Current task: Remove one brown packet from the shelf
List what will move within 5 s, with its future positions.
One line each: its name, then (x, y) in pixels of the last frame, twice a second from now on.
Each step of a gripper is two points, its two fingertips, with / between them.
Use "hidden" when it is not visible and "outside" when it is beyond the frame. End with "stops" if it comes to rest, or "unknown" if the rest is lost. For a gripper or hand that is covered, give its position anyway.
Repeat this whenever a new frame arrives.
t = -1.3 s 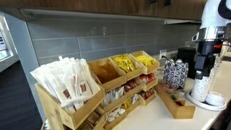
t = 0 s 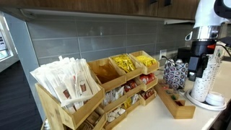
gripper: (198, 78)/(191, 81) (181, 83)/(172, 86) (181, 83)/(172, 86) (180, 86)/(171, 89) (164, 106)/(149, 106) (157, 107)/(140, 106) (144, 113)/(126, 109) (129, 123)/(111, 114) (118, 123)/(102, 112) (108, 119)/(99, 109) (105, 118)/(101, 113)

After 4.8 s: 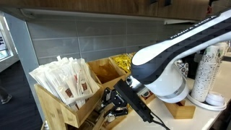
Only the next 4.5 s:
brown packet: (98, 113) (98, 113) (98, 114) (99, 112) (107, 109) (126, 109) (142, 112) (139, 123) (134, 129) (134, 129)
gripper: (104, 116)/(100, 111) (107, 120)/(100, 113) (103, 115)/(103, 115) (102, 110)/(102, 110) (108, 103)/(108, 103) (128, 105)/(128, 105) (145, 108)/(145, 108) (150, 111)/(147, 111) (154, 106)/(141, 107) (157, 100)/(141, 100)

